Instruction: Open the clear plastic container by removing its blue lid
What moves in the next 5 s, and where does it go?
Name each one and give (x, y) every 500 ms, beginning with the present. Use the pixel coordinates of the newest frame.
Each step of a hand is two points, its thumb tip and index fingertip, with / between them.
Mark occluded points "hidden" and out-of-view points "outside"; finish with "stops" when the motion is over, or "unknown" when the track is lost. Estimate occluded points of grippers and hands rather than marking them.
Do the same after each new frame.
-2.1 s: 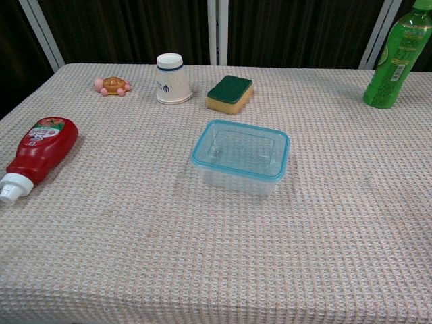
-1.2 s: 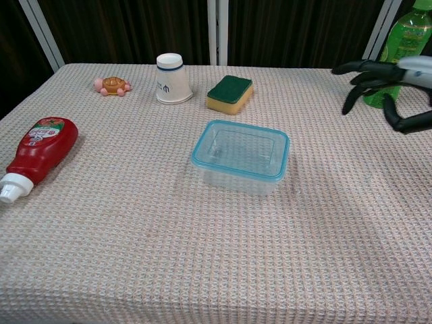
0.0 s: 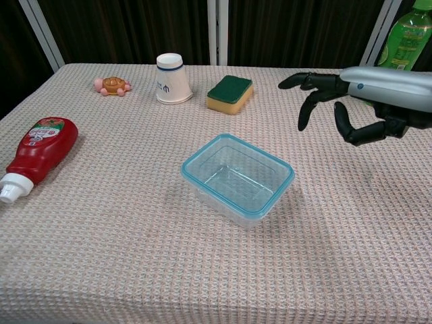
clear plastic container: (238, 183) (238, 183) (251, 181) (307, 174) (325, 174) (325, 174) (292, 157) stops
blue plastic lid: (238, 174) (238, 174) (251, 172) (310, 164) (329, 165) (329, 165) (293, 146) stops
left robot hand: outside outside outside outside outside outside outside outside (160, 185)/(217, 106) (229, 186)/(275, 119) (262, 173)/(294, 113)
right robot hand: (338, 104)/(300, 129) (187, 134)/(166, 165) (200, 151)/(190, 177) (283, 135)/(271, 146) (343, 150)/(310, 102) (373, 198)/(321, 114) (258, 177)/(213, 102) (292, 172)/(248, 90) outside outside outside

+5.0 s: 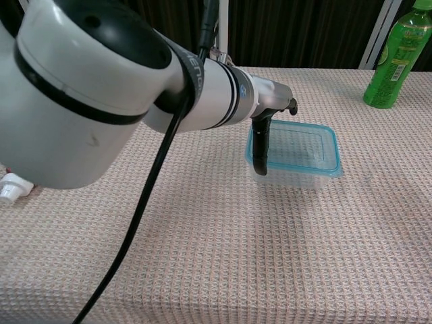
clear plastic container: (292, 157) (292, 157) (263, 148) (236, 147) (234, 147) (235, 148) (235, 147) (237, 145) (239, 143) (242, 145) (246, 147)
blue plastic lid: (293, 146) (293, 146) (263, 137) (236, 136) (234, 136) (235, 137) (235, 135) (237, 132) (239, 130) (242, 130) (246, 131)
left robot hand: (262, 173)/(294, 113) (259, 178)/(288, 120) (234, 167)/(259, 113) (207, 165)/(233, 113) (205, 166)/(234, 115) (207, 167)/(235, 115) (207, 167)/(236, 115) (209, 167)/(238, 114) (212, 167)/(241, 113) (213, 167)/(244, 114) (216, 169)/(248, 115)
right robot hand: outside outside (403, 166)/(375, 92) (316, 176)/(293, 125) (273, 171)/(253, 131) (272, 167)/(254, 133) (270, 163)/(254, 128) (271, 155)/(256, 121) (273, 148)/(259, 114) (272, 142)/(262, 110) (265, 142)/(262, 118)

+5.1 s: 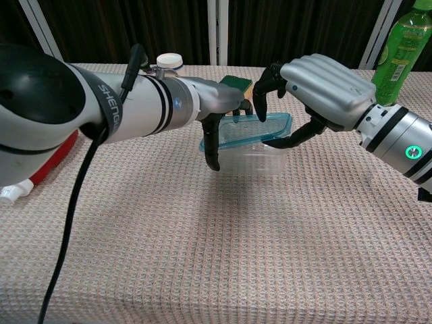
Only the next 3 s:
clear plastic container: (247, 148) (247, 149) (246, 152) (241, 160) stops
blue plastic lid: (246, 131) (246, 125) (251, 114) (296, 77) (313, 121) (314, 147) (314, 147)
left robot hand: (216, 169)/(249, 115) (210, 164)/(243, 108) (186, 151)/(219, 92) (144, 119)/(171, 57) (75, 91)/(93, 18) (31, 88)/(45, 7) outside
right robot hand: (264, 142)/(263, 120) (259, 137)/(260, 128) (263, 118)/(265, 111) (311, 69)/(313, 57) (345, 114)/(334, 80) (375, 140)/(344, 63) outside

